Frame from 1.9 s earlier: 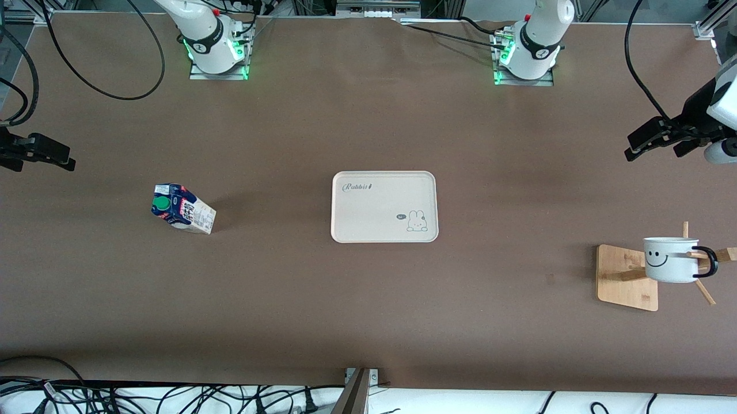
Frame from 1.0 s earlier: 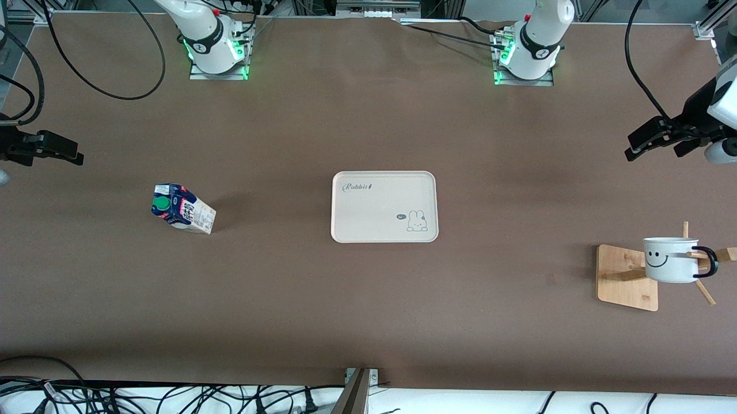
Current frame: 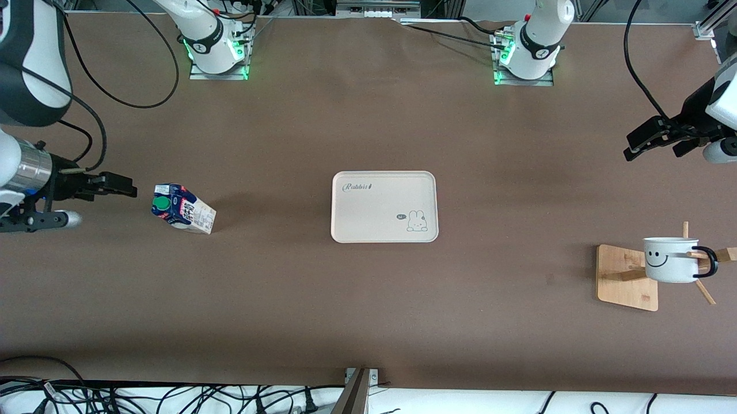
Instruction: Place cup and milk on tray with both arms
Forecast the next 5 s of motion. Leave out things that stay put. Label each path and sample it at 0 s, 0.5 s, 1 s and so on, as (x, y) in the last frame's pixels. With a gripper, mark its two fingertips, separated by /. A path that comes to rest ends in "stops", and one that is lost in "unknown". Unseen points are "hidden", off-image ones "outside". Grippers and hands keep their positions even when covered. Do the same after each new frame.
robot's left gripper: (627, 157)/(672, 153) (628, 157)/(673, 153) (626, 158)/(672, 154) (625, 170)/(670, 166) (617, 185)/(658, 181) (602, 191)/(638, 186) (605, 193)/(643, 190) (623, 212)/(664, 209) (616, 226)/(656, 223) (618, 240)/(658, 238) (619, 249)/(659, 248)
robot's right gripper: (93, 195)/(133, 192) (120, 205)/(157, 202) (143, 208)/(178, 204) (145, 205)/(179, 203) (142, 202)/(175, 200) (146, 199)/(178, 198) (152, 199)/(184, 201) (148, 203)/(180, 204) (151, 203)/(179, 204) (159, 203)/(177, 204) (161, 203)/(178, 204)

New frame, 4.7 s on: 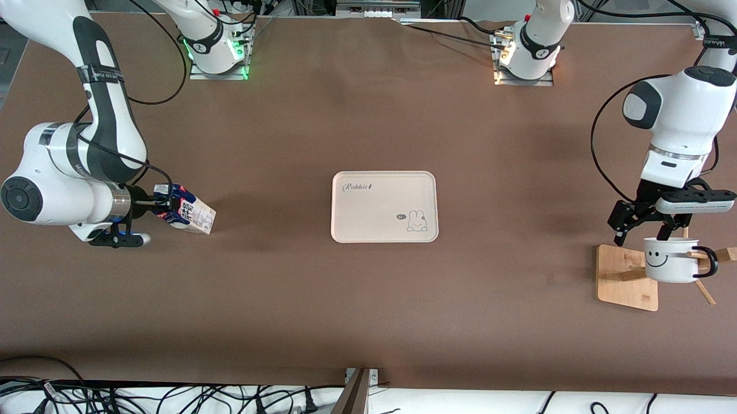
blue and white milk carton: (184, 208) (198, 202) (212, 196) (233, 192) (273, 195) (314, 198) (343, 194) (348, 185) (347, 184) (348, 190) (351, 191)
white smiley mug: (675, 259) (675, 259) (675, 259) (675, 259) (676, 260) (677, 262) (679, 263) (675, 265) (653, 265) (621, 264) (592, 256)
robot's left gripper: (619, 245)/(659, 243) (619, 250)/(658, 248) (620, 252)/(656, 250) (634, 255)/(652, 254) (640, 257)/(656, 256) (646, 257)/(650, 257) (647, 258)/(651, 258) (642, 261)/(646, 261) (624, 261)/(628, 261) (592, 258)/(595, 258) (568, 244)/(571, 245)
robot's right gripper: (160, 203)/(177, 204) (162, 204)/(177, 204) (159, 192)/(174, 191) (214, 181)/(230, 182) (281, 159)/(298, 155) (316, 165)/(333, 162) (337, 177)/(351, 178) (334, 161)/(349, 160) (332, 169)/(347, 166) (331, 186)/(345, 183) (340, 184)/(354, 181)

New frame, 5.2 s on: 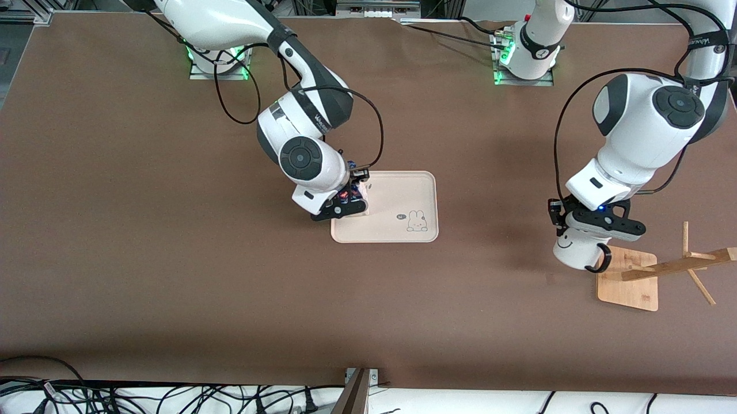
white smiley mug: (580, 248) (557, 234) (501, 227) (446, 208) hidden hidden hidden hidden hidden (423, 199) (423, 199)
robot's left gripper: (559, 234)/(562, 235) (540, 217)/(543, 217) (489, 209)/(492, 210) (426, 196)/(428, 197) (407, 191)/(410, 192) (408, 188)/(410, 189) (407, 187)/(409, 188) (400, 186)/(418, 194) (409, 194)/(440, 203) (525, 197)/(566, 200) (611, 163)/(656, 160)
robot's right gripper: (339, 185)/(355, 182) (319, 182)/(353, 175) (207, 162)/(251, 158) (116, 177)/(166, 175) (64, 185)/(119, 181) (29, 158)/(80, 166) (56, 161)/(99, 172) (47, 163)/(95, 165) (35, 162)/(83, 166) (37, 160)/(86, 164) (40, 159)/(89, 162)

